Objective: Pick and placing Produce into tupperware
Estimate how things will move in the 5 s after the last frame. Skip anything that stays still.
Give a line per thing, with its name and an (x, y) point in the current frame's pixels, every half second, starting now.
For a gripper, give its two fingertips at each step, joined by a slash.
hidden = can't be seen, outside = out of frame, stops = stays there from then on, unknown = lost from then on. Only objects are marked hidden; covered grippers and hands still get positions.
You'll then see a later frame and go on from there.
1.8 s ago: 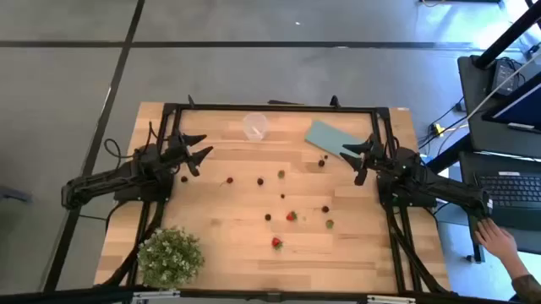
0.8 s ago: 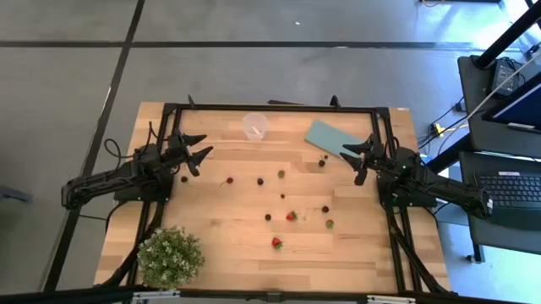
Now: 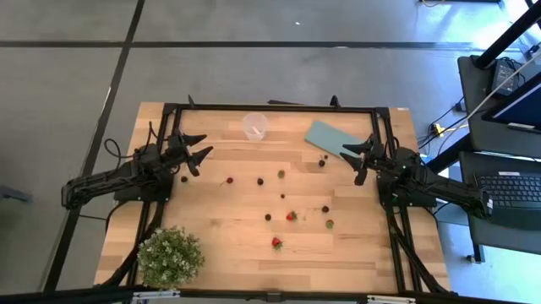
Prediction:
robot's right gripper: (340, 153)/(343, 146) (340, 153)/(343, 146) (340, 154)/(344, 144) (341, 154)/(343, 145) (332, 147)/(336, 136) (307, 152)/(312, 142) (318, 165)/(324, 156) (321, 169)/(327, 160) (322, 170)/(328, 161) (317, 169)/(323, 160) (314, 168)/(321, 160)

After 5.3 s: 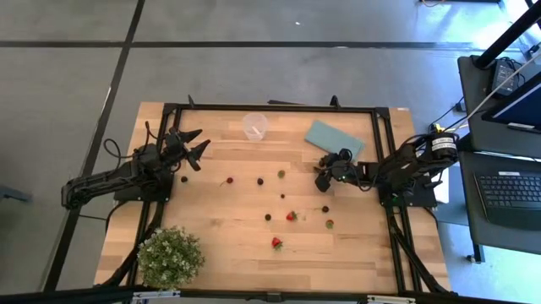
blackberry: (321, 163) (320, 164) (311, 164) (275, 127) (269, 96) hidden hidden hidden hidden (256, 137) (257, 137)
robot's right gripper: (314, 169)/(321, 161) (316, 168)/(319, 164) (305, 163)/(308, 159) (271, 125)/(273, 120) (256, 96)/(259, 91) (255, 130)/(257, 126) (254, 128)/(256, 124) (253, 127)/(256, 122) (252, 112)/(255, 107) (279, 91)/(282, 84) (324, 92)/(329, 85)

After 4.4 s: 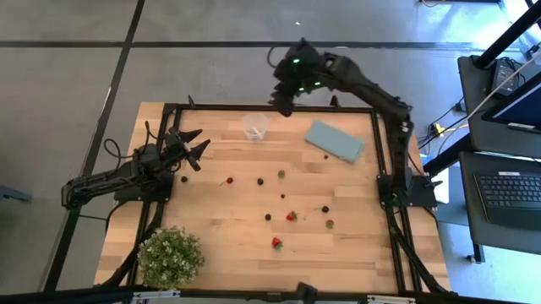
robot's right gripper: (272, 94)/(275, 88) (319, 87)/(324, 80) (326, 124)/(330, 118) (328, 149)/(332, 144) (328, 146)/(332, 141) (328, 145)/(331, 140) (327, 143)/(331, 139) (323, 146)/(327, 142) (322, 151)/(326, 146) (324, 154)/(328, 150) (324, 155)/(328, 151)

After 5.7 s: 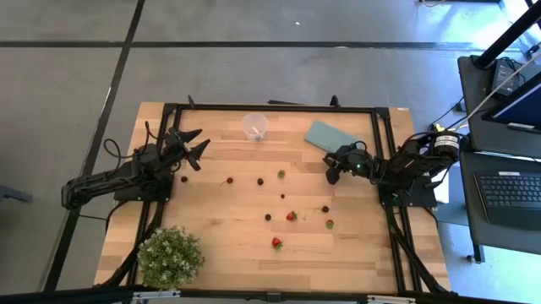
robot's right gripper: (323, 160)/(326, 156) (320, 160)/(324, 155) (316, 158)/(319, 153) (317, 154)/(321, 150) (316, 155)/(320, 150) (315, 157)/(318, 153) (315, 158)/(319, 153) (313, 160)/(320, 151) (311, 157)/(317, 148) stops

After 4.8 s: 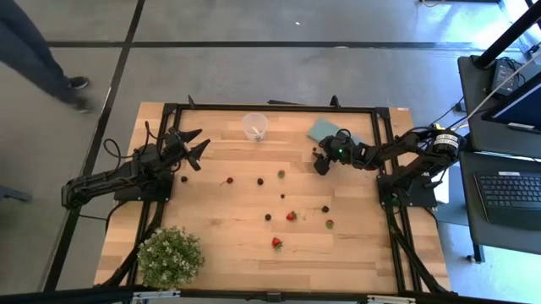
small dark blueberry: (314, 149) (314, 149) (314, 149) (314, 149) (314, 149) (314, 149) (314, 149) (314, 149) (308, 149) (285, 117) hidden
robot's right gripper: (312, 153)/(319, 144) (312, 153)/(318, 144) (310, 152)/(316, 144) (310, 153)/(315, 147) (311, 154)/(316, 148) (311, 155)/(315, 149) (311, 155)/(315, 150) (312, 153)/(314, 151) (305, 147)/(307, 146) (282, 118)/(283, 116) (255, 117)/(257, 115)

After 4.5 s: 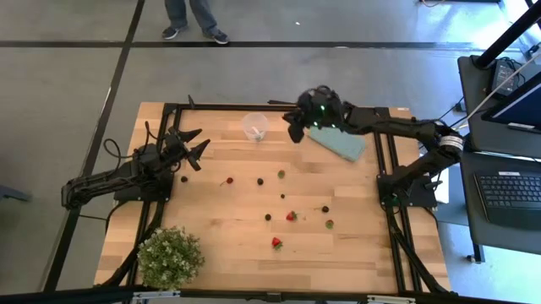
blackberry: (258, 138) hidden hidden hidden hidden (249, 130) stops
small dark blueberry: (285, 117) hidden hidden hidden hidden (254, 132) stops
green berry: (281, 174) (281, 174) (281, 174) (281, 174) (281, 174) (281, 174) (281, 174) (281, 174) (281, 174) (281, 175) (266, 150)
robot's right gripper: (282, 118)/(283, 116) (255, 117)/(257, 115) (249, 124)/(251, 122) (249, 124)/(252, 120) (262, 121)/(266, 111) (280, 160)/(279, 148) (283, 177)/(282, 165) (279, 182)/(278, 170) (278, 180)/(278, 173) (278, 178)/(278, 176) (266, 158)/(266, 157)

